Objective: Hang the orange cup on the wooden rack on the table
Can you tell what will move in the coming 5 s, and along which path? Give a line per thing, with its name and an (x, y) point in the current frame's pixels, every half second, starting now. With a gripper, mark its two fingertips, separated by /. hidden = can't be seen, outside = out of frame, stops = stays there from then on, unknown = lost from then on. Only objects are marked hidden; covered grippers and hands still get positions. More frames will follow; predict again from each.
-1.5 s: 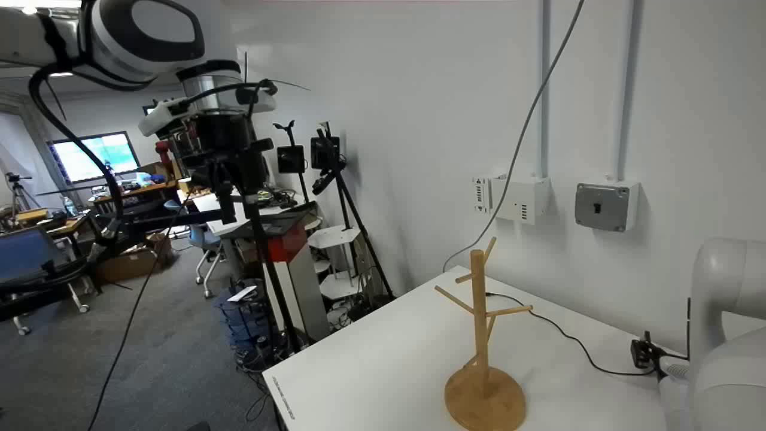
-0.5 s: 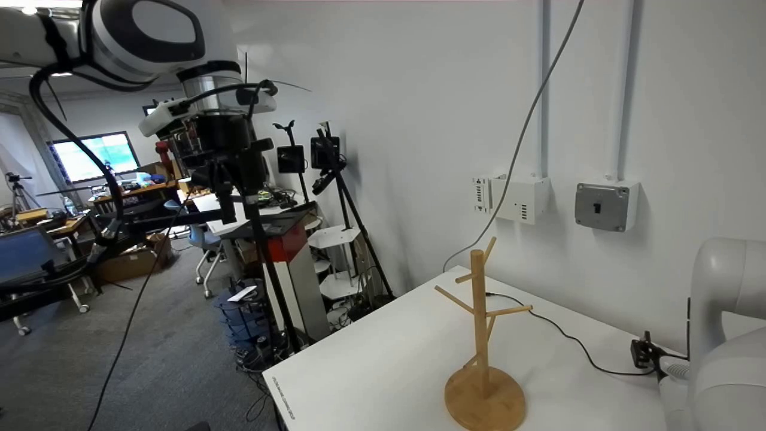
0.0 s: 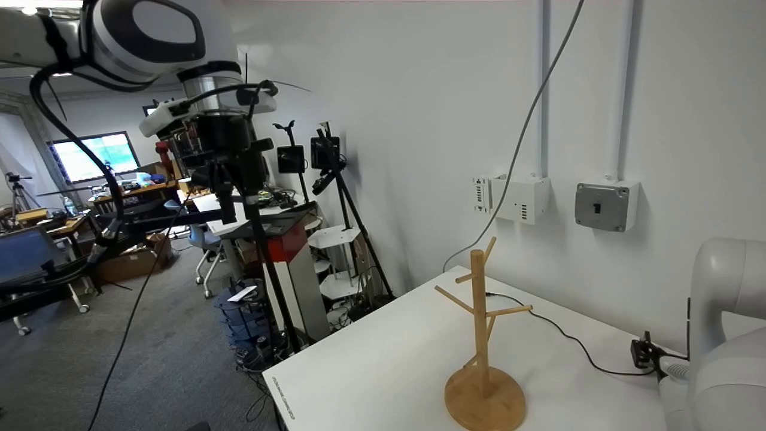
gripper: (255, 217)/(234, 216) (259, 230)/(238, 227) (267, 257)/(248, 249) (278, 291)/(260, 276) (280, 300)/(263, 283) (285, 313)/(268, 294) (318, 336)/(299, 314) (322, 343)/(303, 320) (332, 370)/(315, 345) (346, 390)/(330, 362) (347, 390)/(331, 362)

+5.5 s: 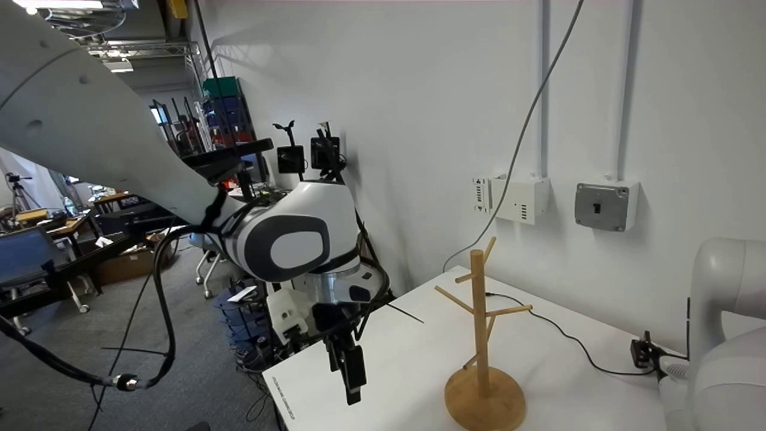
gripper: (354, 400)/(338, 371) outside/(338, 398) outside/(356, 416) outside/(368, 422) outside/(371, 425) outside outside outside outside outside outside

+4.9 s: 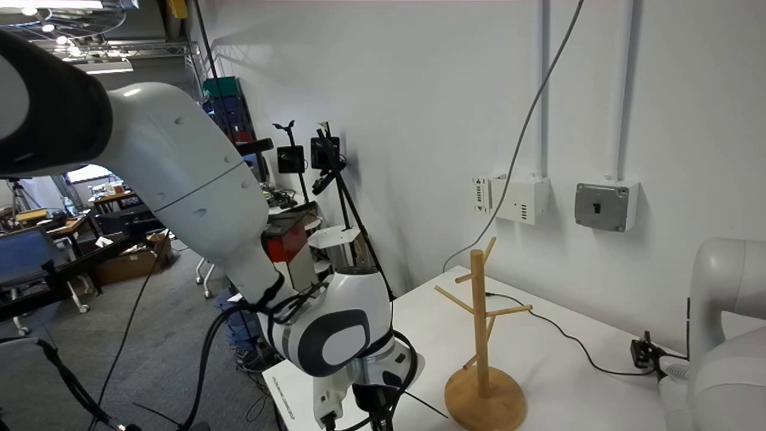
orange cup: hidden hidden (401, 417) (407, 407) (416, 391) (422, 370) (424, 354) (426, 345) (434, 321) (441, 301) (439, 299)
gripper: outside outside (390, 423)/(389, 421) (413, 398)/(412, 397) (417, 387)/(415, 386) (412, 367)/(410, 367) (416, 349)/(414, 349) (415, 346)/(413, 346) (426, 320)/(424, 320) (431, 301)/(429, 302) (429, 298)/(427, 298)

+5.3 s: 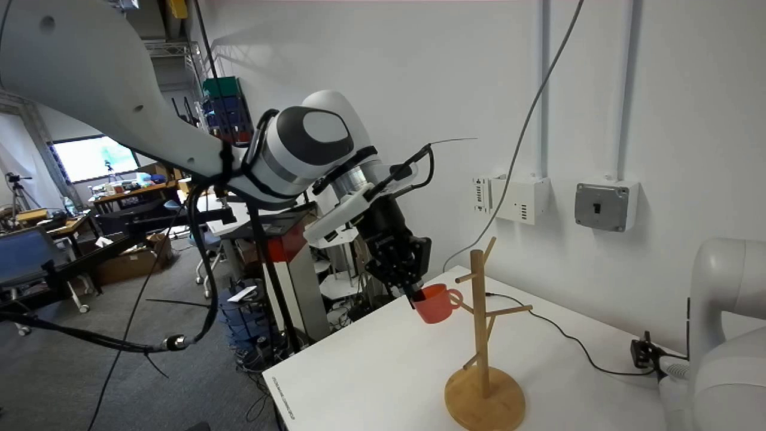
orange cup: (434, 303) (430, 298) (431, 291) (428, 293) (429, 291) (431, 291) (435, 289) (439, 287) (442, 288) (446, 292) (457, 294)
gripper: (423, 305)/(421, 305) (417, 302)/(415, 302) (419, 292)/(417, 293) (415, 297)/(413, 298) (416, 295)/(413, 295) (419, 294)/(416, 295) (423, 294)/(420, 295) (427, 290)/(425, 291) (430, 292)/(428, 292) (429, 293)/(427, 293) (439, 288)/(417, 297)

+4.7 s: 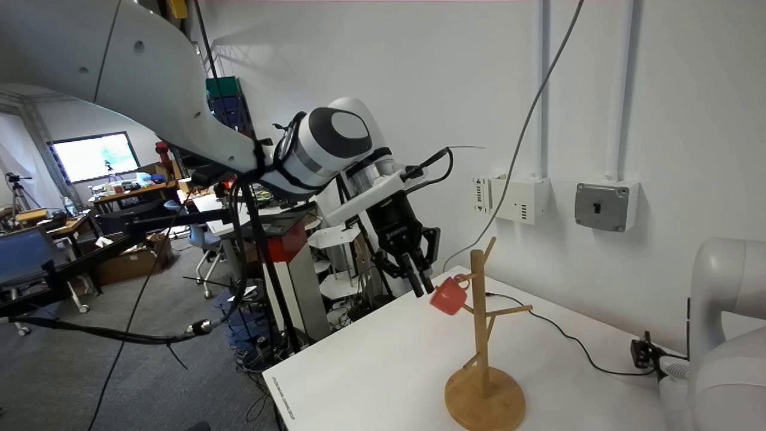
orange cup: (450, 295) (462, 293) stops
gripper: (432, 292)/(424, 295) (444, 284)/(410, 297) (446, 278)/(402, 295) (440, 264)/(397, 280) (430, 260)/(389, 270) (431, 264)/(394, 264) (437, 263)/(404, 257) (434, 266)/(403, 254) (424, 276)/(395, 261) stops

